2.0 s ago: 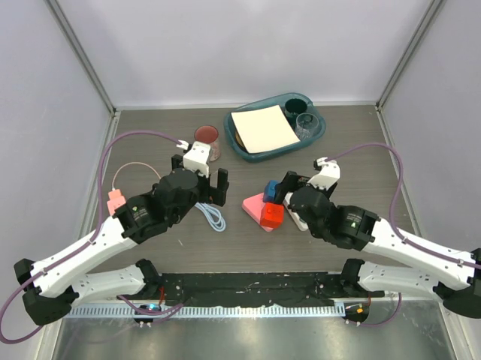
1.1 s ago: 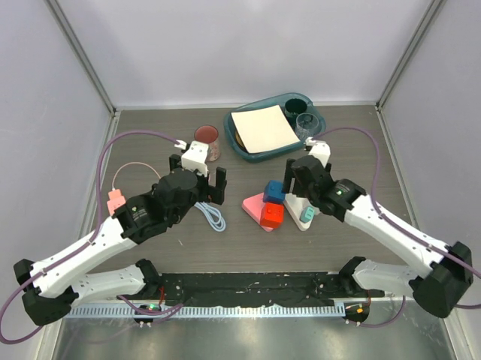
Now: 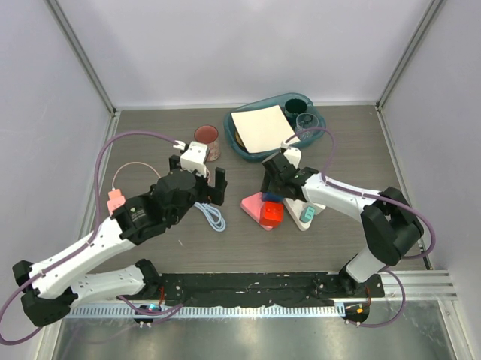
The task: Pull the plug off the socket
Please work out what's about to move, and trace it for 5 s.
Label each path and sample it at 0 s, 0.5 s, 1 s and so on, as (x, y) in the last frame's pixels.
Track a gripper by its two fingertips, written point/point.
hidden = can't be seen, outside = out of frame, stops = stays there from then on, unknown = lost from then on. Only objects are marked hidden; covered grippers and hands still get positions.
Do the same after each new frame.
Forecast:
blue cube plug: (274, 192) (274, 193) (263, 193) (260, 196) (259, 198) (260, 199) (262, 199) (264, 200) (261, 202) (256, 204) (254, 205)
red cube plug: (272, 215) (275, 216) (265, 219) (262, 223) (262, 225) (261, 225) (261, 226) (261, 226) (259, 229) stops
pink triangular socket: (259, 210) (260, 207) (249, 207) (245, 210) (245, 212) (246, 211) (246, 210) (247, 209) (244, 211) (240, 214) (238, 216)
robot's left gripper: (197, 172)/(226, 181) (207, 190)/(225, 188) (226, 204)/(241, 202) (227, 209)/(240, 208) (230, 213)/(234, 213) (230, 210)/(236, 210) (230, 210)/(236, 210) (229, 208)/(235, 207) (223, 209)/(234, 208) (222, 201)/(236, 200) (229, 207)/(240, 207)
robot's right gripper: (266, 188)/(281, 192) (270, 187)/(286, 190) (257, 189)/(272, 191) (253, 193)/(267, 195) (252, 196)/(266, 197) (257, 196)/(271, 197) (260, 198)/(274, 199) (260, 197)/(274, 199) (256, 198)/(269, 198) (251, 204)/(263, 201) (250, 205)/(262, 202)

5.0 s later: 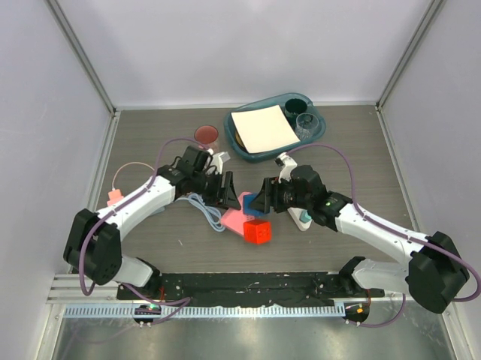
blue cube plug: (254, 205) (257, 205) (261, 201) (265, 195) (298, 180) (340, 163) (343, 163) (342, 169) stops
red cube plug: (257, 232) (260, 231) (259, 230) (247, 230) (248, 230) (254, 230) stops
robot's left gripper: (230, 207)/(240, 207) (236, 210)/(240, 210) (239, 206)/(244, 206) (224, 205)/(231, 205) (225, 208)/(231, 208) (234, 206)/(239, 205) (233, 204)/(239, 203) (233, 204)/(238, 203) stops
robot's right gripper: (250, 205)/(262, 202) (251, 206)/(264, 203) (257, 202)/(271, 199) (263, 200)/(274, 195) (295, 171)/(312, 172) (338, 158)/(353, 166) (341, 158)/(351, 168) (343, 161)/(358, 177) (306, 164)/(323, 172) (267, 217)/(284, 218) (250, 226)/(268, 225)

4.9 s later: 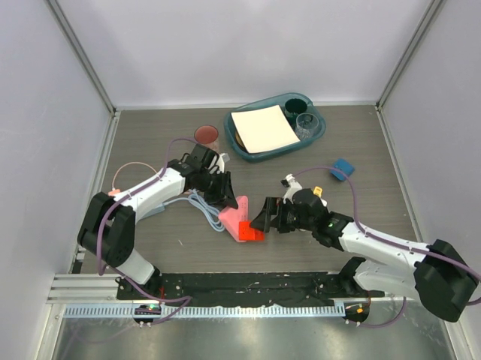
red cube plug: (252, 231) (252, 231) (253, 232) (257, 222) (244, 202) (234, 201) (228, 202) (233, 203) (238, 205) (236, 199) (235, 194)
pink triangular socket: (236, 218) (236, 218) (237, 219) (244, 207) (236, 187) (227, 185) (221, 186) (226, 187) (231, 189) (227, 183) (225, 179)
robot's left gripper: (231, 207)/(237, 206) (231, 208)/(237, 207) (230, 208)/(239, 207) (217, 193)/(236, 191) (212, 188)/(231, 186) (213, 188)/(229, 186) (210, 186)/(220, 185) (216, 187)/(226, 186) (219, 187)/(228, 186) (218, 183)/(227, 182) (212, 178)/(222, 177)
robot's right gripper: (251, 225)/(269, 224) (246, 229)/(262, 228) (248, 229)/(259, 229) (253, 220)/(265, 221) (241, 197)/(252, 202) (230, 195)/(240, 201) (226, 197)/(234, 203) (233, 197)/(243, 204) (238, 197)/(247, 205) (236, 193)/(247, 200) (229, 187)/(242, 193)

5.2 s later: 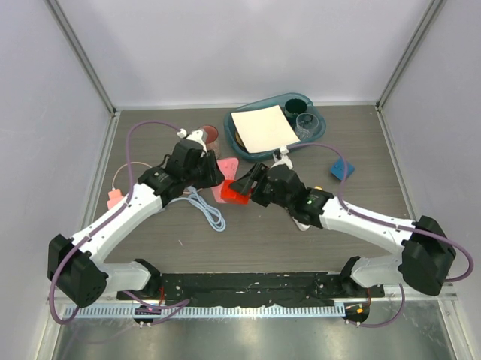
red cube plug: (235, 192) (254, 183) (298, 170) (318, 165) (315, 164) (307, 171) (303, 178) stops
pink triangular socket: (224, 178) (218, 189) (234, 201) (245, 210) (248, 214) (245, 217) (240, 213) stops
white triangular socket: (301, 208) (301, 208) (301, 208) (301, 208) (301, 208) (301, 208) (301, 208) (301, 208) (301, 208) (298, 207) (287, 202)
small teal plug: hidden (307, 214) (307, 214) (307, 214) (307, 214) (307, 214) (307, 214) (307, 214) (307, 214) (305, 214) (296, 210)
small yellow plug: (316, 193) hidden hidden (316, 193) (316, 193) (316, 193) (316, 193) hidden hidden hidden (299, 185)
robot's left gripper: (213, 178)/(222, 177) (210, 188)/(219, 187) (224, 195)/(232, 195) (237, 208)/(245, 208) (241, 211)/(249, 212) (230, 208)/(251, 211) (220, 190)/(242, 194) (218, 190)/(242, 194) (220, 192)/(243, 195) (221, 193)/(244, 197) (242, 187)/(262, 188)
robot's right gripper: (233, 185)/(245, 192) (250, 178)/(261, 184) (311, 154)/(324, 162) (314, 151)/(325, 161) (314, 158)/(325, 168) (321, 149)/(335, 163) (315, 171)/(331, 183) (296, 200)/(314, 209) (299, 210)/(314, 218) (302, 212)/(307, 214) (293, 208)/(300, 210)

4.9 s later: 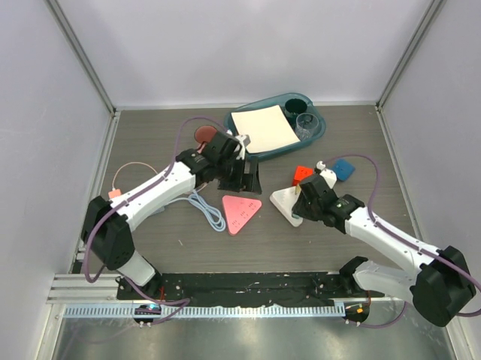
white triangular socket: (290, 204) (278, 202) (269, 202) (260, 202) (259, 202) (259, 201) (254, 202) (248, 204) (249, 205) stops
small teal plug: (298, 211) (289, 209) (281, 208) (273, 208) (273, 208) (272, 208) (276, 206) (288, 200) (309, 197) (335, 197) (334, 195)
white charger plug: hidden hidden hidden (275, 194) (276, 195) (276, 196) (271, 197) (264, 201) (266, 202) stops
small yellow plug: (301, 188) (289, 184) (279, 183) (268, 182) (269, 182) (270, 182) (266, 185) (261, 188) (263, 190) stops
robot's left gripper: (239, 189)/(260, 191) (246, 192)/(265, 192) (240, 191)/(259, 190) (245, 188)/(260, 188) (244, 193)/(260, 192) (254, 194)/(260, 193) (253, 194)/(260, 193) (244, 198)/(251, 197) (246, 199)/(253, 198) stops
robot's right gripper: (295, 209)/(301, 211) (273, 201)/(279, 202) (269, 206)/(275, 206) (268, 207)/(274, 207) (267, 210)/(273, 209) (268, 208)/(273, 208) (272, 209)/(277, 208) (280, 196)/(285, 196) (308, 196)/(315, 198) (336, 194)/(342, 198) (337, 186)/(353, 199)

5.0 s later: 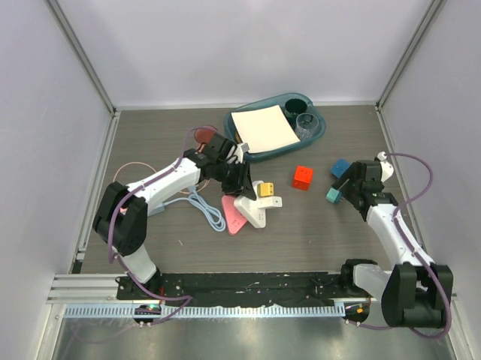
white triangular socket: (252, 205) (252, 205) (253, 206) (255, 207) (256, 207) (258, 208) (253, 205) (250, 206) (258, 211) (274, 223) (290, 236)
white charger plug: (270, 202) (270, 202) (271, 203) (272, 204) (273, 204) (274, 205) (278, 202) (289, 199) (311, 196) (329, 193) (338, 184)
small yellow plug: (265, 190) (265, 190) (267, 190) (268, 190) (269, 191) (271, 192) (267, 191) (263, 191) (272, 196) (290, 208) (307, 221)
robot's left gripper: (249, 198)/(255, 197) (249, 198)/(255, 197) (250, 198)/(256, 198) (251, 199)/(257, 198) (252, 199)/(258, 199) (253, 200)/(259, 199) (247, 199)/(254, 198) (245, 199)/(252, 199) (251, 201)/(258, 201) (271, 211)/(277, 211) (287, 225)/(294, 226)
robot's right gripper: (337, 184)/(353, 197) (302, 185)/(317, 192) (272, 199)/(288, 201) (267, 202)/(279, 202) (271, 202)/(282, 203) (273, 204)/(283, 204) (279, 199)/(288, 199) (282, 200)/(293, 200) (309, 196)/(322, 201) (328, 190)/(339, 199) (335, 178)/(346, 187)

